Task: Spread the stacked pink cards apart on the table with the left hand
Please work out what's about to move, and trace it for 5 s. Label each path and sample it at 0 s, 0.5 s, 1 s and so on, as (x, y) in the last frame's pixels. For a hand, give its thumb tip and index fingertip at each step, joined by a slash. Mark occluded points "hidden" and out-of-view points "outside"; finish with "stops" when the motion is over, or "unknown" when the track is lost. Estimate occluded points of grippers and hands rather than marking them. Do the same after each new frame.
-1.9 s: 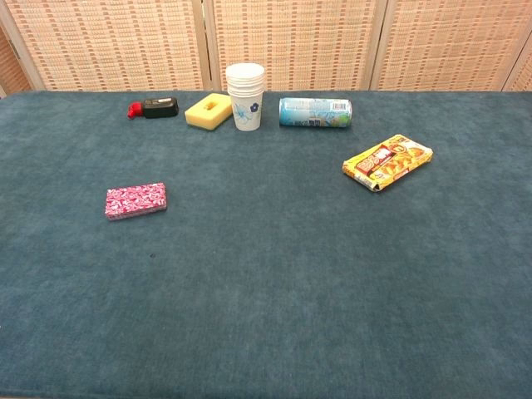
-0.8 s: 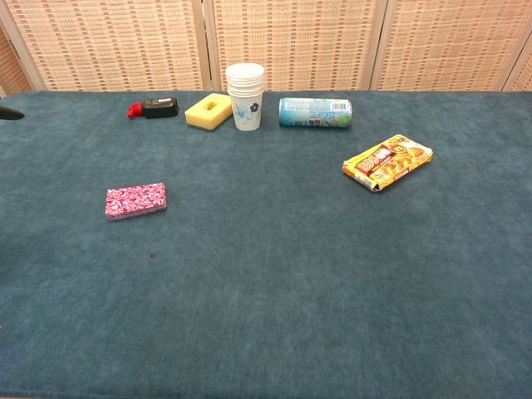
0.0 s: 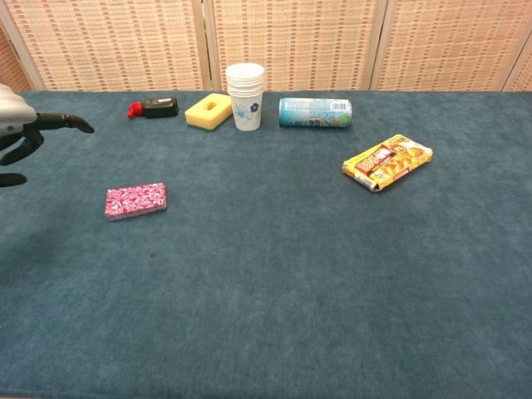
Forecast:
left robot hand: (25, 179)/(92, 131) (63, 194)/(126, 143) (99, 205)/(144, 170) (105, 213)/(149, 169) (120, 216)/(158, 170) (132, 195)/(148, 176) (134, 206)/(165, 159) (133, 213)/(164, 161) (121, 217)/(148, 171) (116, 219)/(137, 175) (124, 219)/(141, 182)

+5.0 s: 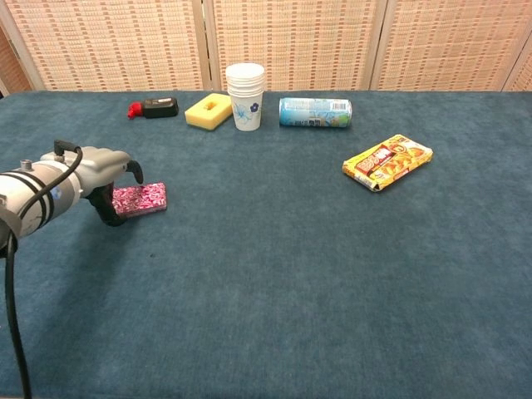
pink patterned cards: (136, 199) (136, 199) (137, 199) (134, 194) (92, 180) (56, 184) (45, 199) (42, 208) stops
left robot hand: (124, 219)/(141, 182) (122, 220)/(138, 186) (125, 219)/(139, 186) (124, 213)/(137, 180) (80, 199)/(96, 165) (40, 203)/(59, 169) (28, 215)/(51, 170) (21, 223)/(50, 167) (74, 214)/(102, 161) (103, 216)/(126, 165) (110, 219)/(132, 160)

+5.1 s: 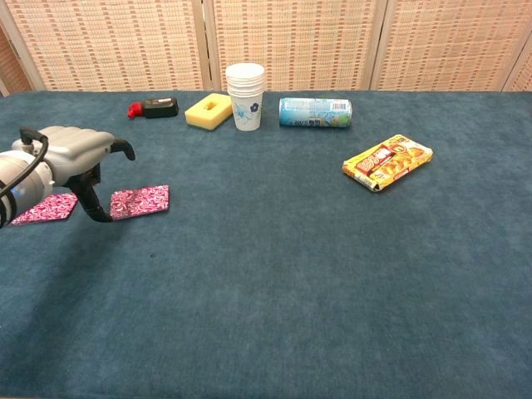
pink patterned cards: (140, 202) (140, 202) (140, 202) (140, 202) (140, 202) (141, 201) (143, 203) (146, 202) (116, 194) (54, 210) (27, 229)
left robot hand: (111, 219)/(132, 159) (124, 234)/(142, 177) (125, 226)/(139, 185) (125, 219)/(137, 184) (128, 216)/(141, 180) (130, 219)/(137, 185) (128, 221)/(141, 189) (130, 218)/(142, 187) (100, 211)/(113, 178) (38, 230)/(52, 193) (12, 251)/(26, 211)

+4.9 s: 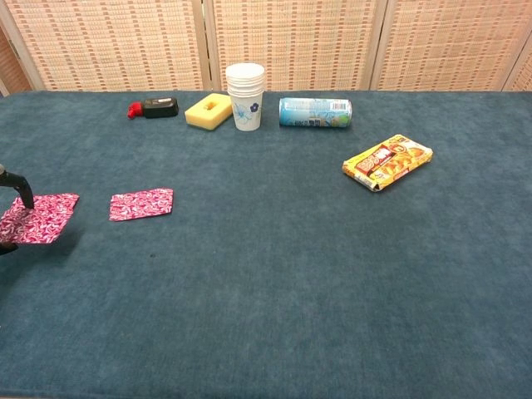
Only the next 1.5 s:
pink patterned cards: (30, 224) (21, 243) (23, 252) (23, 252)
left robot hand: (16, 247)/(30, 207) (0, 267)/(17, 221) (0, 268)/(18, 203) (0, 241)/(12, 179)

